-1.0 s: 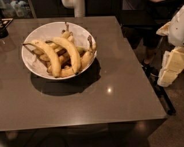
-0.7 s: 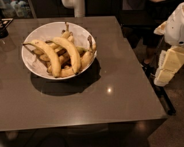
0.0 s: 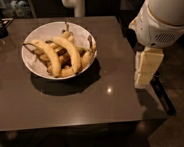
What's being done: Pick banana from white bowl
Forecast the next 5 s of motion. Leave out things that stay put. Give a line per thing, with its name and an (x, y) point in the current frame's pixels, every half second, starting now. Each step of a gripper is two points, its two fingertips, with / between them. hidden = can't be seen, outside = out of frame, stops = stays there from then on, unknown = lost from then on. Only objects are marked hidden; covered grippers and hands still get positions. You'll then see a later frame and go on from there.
robot gripper: (140, 87)/(130, 27) (130, 85)/(122, 25) (111, 80)/(105, 24) (111, 78)/(106, 21) (100, 69)/(98, 14) (92, 63)/(92, 11) (90, 62)/(91, 10) (85, 63)/(87, 13) (79, 64)/(84, 16) (76, 61)/(82, 18) (72, 59)/(77, 20)

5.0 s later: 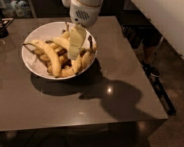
yellow banana: (69, 51) (69, 51) (69, 51) (69, 51) (69, 51) (69, 51) (69, 51) (69, 50) (70, 49) (71, 46) (72, 43)
long-stemmed spotted banana: (48, 54) (48, 54) (48, 54) (48, 54) (48, 54) (48, 54) (48, 54) (48, 55) (47, 55) (46, 59) (45, 61)
robot gripper: (72, 59)/(77, 20) (71, 57)/(76, 22) (72, 57)/(76, 25) (69, 57)/(74, 27) (66, 58)/(72, 29) (65, 59)/(71, 35) (66, 57)/(70, 42) (67, 55)/(70, 44) (68, 53)/(70, 43) (67, 49)/(70, 39) (68, 46)/(70, 36)

